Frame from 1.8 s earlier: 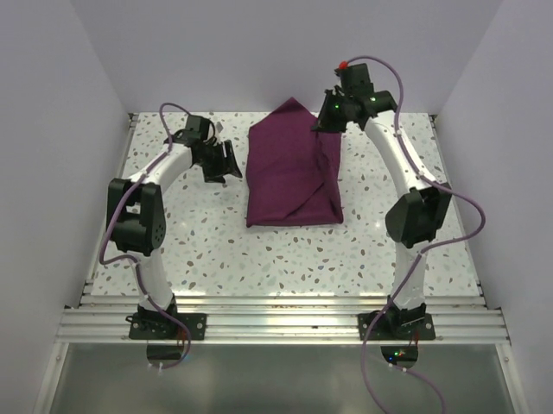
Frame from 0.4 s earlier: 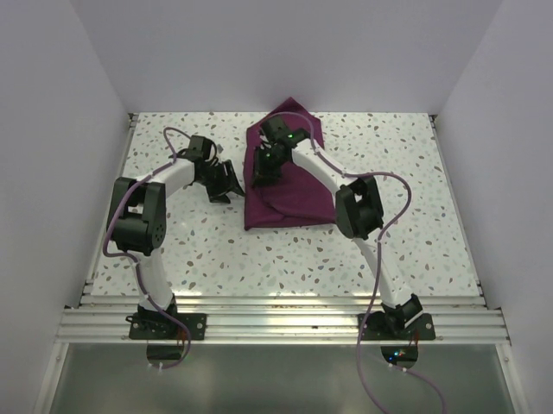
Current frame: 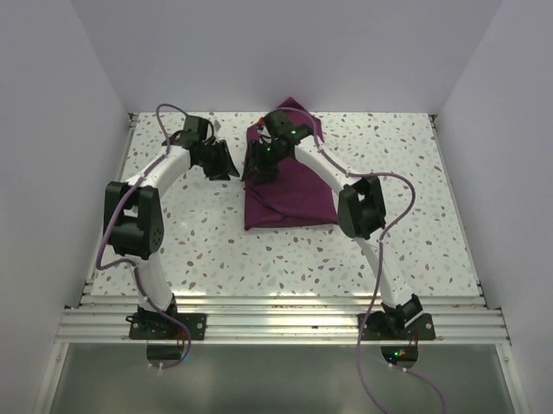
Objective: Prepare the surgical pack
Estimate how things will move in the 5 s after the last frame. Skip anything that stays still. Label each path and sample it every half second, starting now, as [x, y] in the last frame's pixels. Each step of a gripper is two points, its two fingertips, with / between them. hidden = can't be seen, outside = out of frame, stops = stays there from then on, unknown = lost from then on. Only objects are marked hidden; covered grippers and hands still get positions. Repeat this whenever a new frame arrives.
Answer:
purple cloth wrap: [289, 171] [289, 171] [289, 171] [289, 171] [289, 171] [289, 171] [289, 171] [287, 178] [285, 187] stops
robot's left gripper: [231, 178]/[238, 175] [260, 159]/[260, 159] [263, 160]/[263, 160] [260, 157]/[260, 157] [261, 145]/[261, 145] [250, 148]/[252, 146] [256, 168]/[256, 168] [252, 178]/[252, 178] [243, 190]/[247, 188] [231, 146]/[246, 139] [238, 148]/[249, 142]
robot's right gripper: [244, 179]/[255, 182] [300, 147]/[300, 147] [308, 154]/[308, 154] [312, 156]/[312, 156] [309, 144]/[309, 144] [312, 148]/[312, 148] [314, 162]/[314, 162] [316, 177]/[316, 177] [321, 181]/[323, 182] [314, 139]/[333, 149] [304, 135]/[321, 145]

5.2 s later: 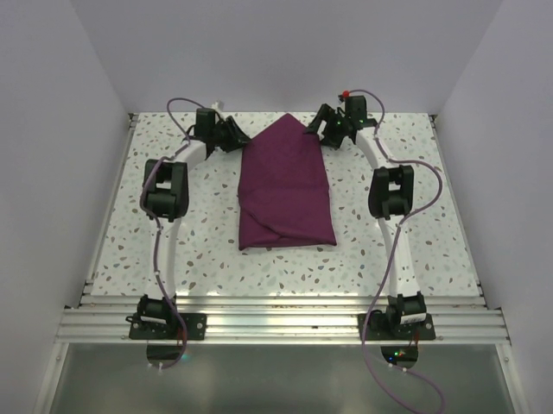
purple cloth wrap: [285, 188] [285, 188] [285, 191] [285, 202] [286, 217] [285, 221] [285, 223] [285, 223] [285, 223] [280, 217] [274, 212]
robot's left gripper: [245, 145]/[251, 141] [251, 145]/[251, 145] [250, 143]/[250, 143] [250, 168]/[250, 168] [244, 189]/[244, 189] [240, 217]/[242, 216] [234, 204]/[239, 203] [230, 201]/[230, 201] [227, 200]/[230, 200] [225, 186]/[234, 184] [248, 167]/[260, 166]
robot's right gripper: [303, 135]/[318, 144] [308, 143]/[308, 143] [308, 143]/[308, 144] [315, 159]/[315, 159] [322, 189]/[322, 189] [323, 222]/[327, 224] [325, 216]/[334, 220] [337, 260]/[337, 260] [331, 277]/[331, 277] [318, 242]/[318, 242] [323, 229]/[328, 235]

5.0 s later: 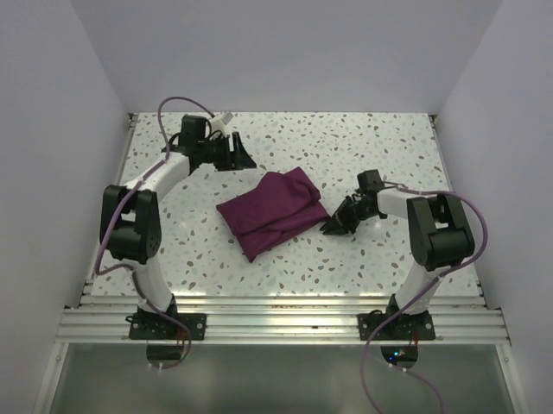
robot's left gripper: [244, 167]/[256, 165] [265, 171]/[278, 170] [272, 175]/[281, 175] [278, 178]/[279, 178] [295, 235]/[301, 237] [291, 212]/[303, 219] [268, 229]/[284, 240] [264, 234]/[274, 243] [267, 236]/[271, 240] [268, 235]/[269, 235] [272, 234]/[273, 234]
robot's right gripper: [321, 229]/[324, 232] [327, 230]/[334, 237] [331, 226]/[338, 234] [335, 223]/[342, 231] [337, 214]/[344, 221] [331, 203]/[345, 218] [323, 209]/[342, 227] [324, 224]/[344, 243] [324, 223]/[343, 242] [324, 222]/[343, 241] [316, 223]/[329, 239]

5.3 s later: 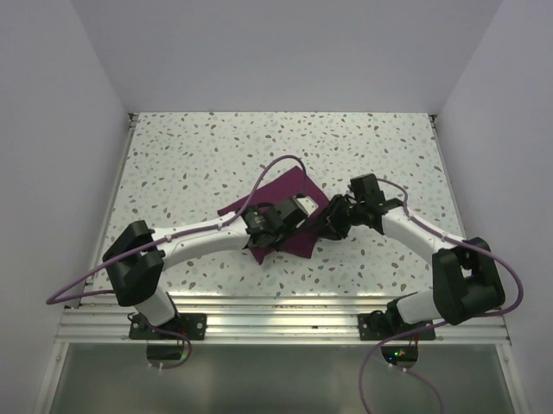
robot's left gripper: [276, 236]/[276, 236] [280, 241]/[281, 241] [282, 242]/[283, 242] stops
robot's right gripper: [308, 226]/[314, 234] [302, 233]/[303, 233] [293, 228]/[293, 228] [287, 228]/[289, 230] [305, 210]/[320, 223] [302, 210]/[319, 227] [299, 206]/[313, 222] [301, 210]/[308, 217] [300, 207]/[300, 207] [301, 203]/[314, 215] [305, 228]/[305, 228]

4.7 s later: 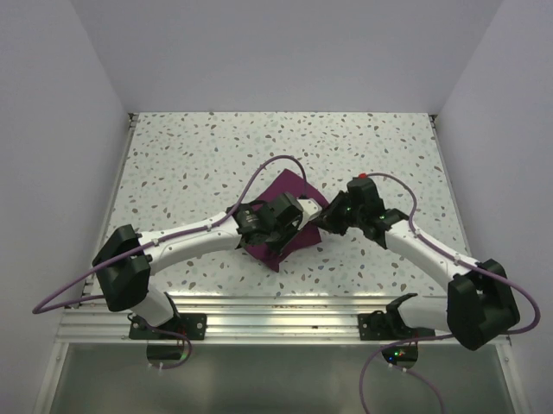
purple cloth wrap: [281, 218] [280, 219] [280, 220] [279, 221] [279, 221] [280, 221] [280, 221] [283, 223] [286, 224] [289, 225] [293, 223]
robot's left gripper: [284, 243]/[284, 243] [287, 243]/[287, 243] [288, 243]/[288, 244] [288, 244]/[288, 244] [289, 243]/[289, 244] [289, 243]/[290, 244] [290, 243]/[290, 244] [292, 249]/[292, 249] [292, 255]/[295, 259] [305, 250]/[308, 254] [288, 268]/[289, 270]
robot's right gripper: [311, 221]/[312, 222] [292, 231]/[292, 231] [292, 232]/[292, 233] [297, 237]/[297, 237] [299, 231]/[301, 234] [309, 206]/[323, 219] [300, 203]/[314, 218] [313, 210]/[314, 211] [316, 216]/[325, 220] [321, 199]/[325, 201] [329, 222]/[330, 222]

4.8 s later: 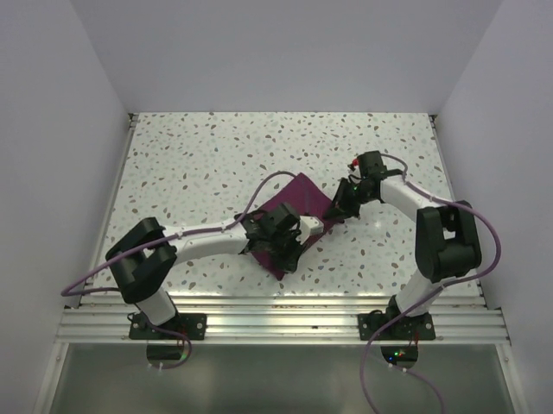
purple cloth wrap: [291, 224] [299, 221] [302, 220] [302, 220] [302, 220] [301, 220] [300, 221] [298, 223] stops
robot's left gripper: [294, 267]/[295, 269] [282, 257]/[286, 261] [261, 227]/[272, 231] [256, 235]/[267, 238] [249, 232]/[260, 234] [258, 234]/[258, 234] [251, 235]/[251, 235] [250, 237]/[250, 237] [249, 239]/[249, 239] [242, 225]/[247, 225] [256, 226]/[256, 226]
robot's right gripper: [324, 216]/[326, 217] [330, 215]/[342, 221] [341, 218]/[356, 223] [341, 222]/[352, 227] [343, 223]/[352, 227] [344, 226]/[346, 227] [349, 228]/[350, 228] [349, 234]/[352, 236] [350, 238]/[350, 238] [345, 212]/[351, 216] [335, 238]/[335, 238]

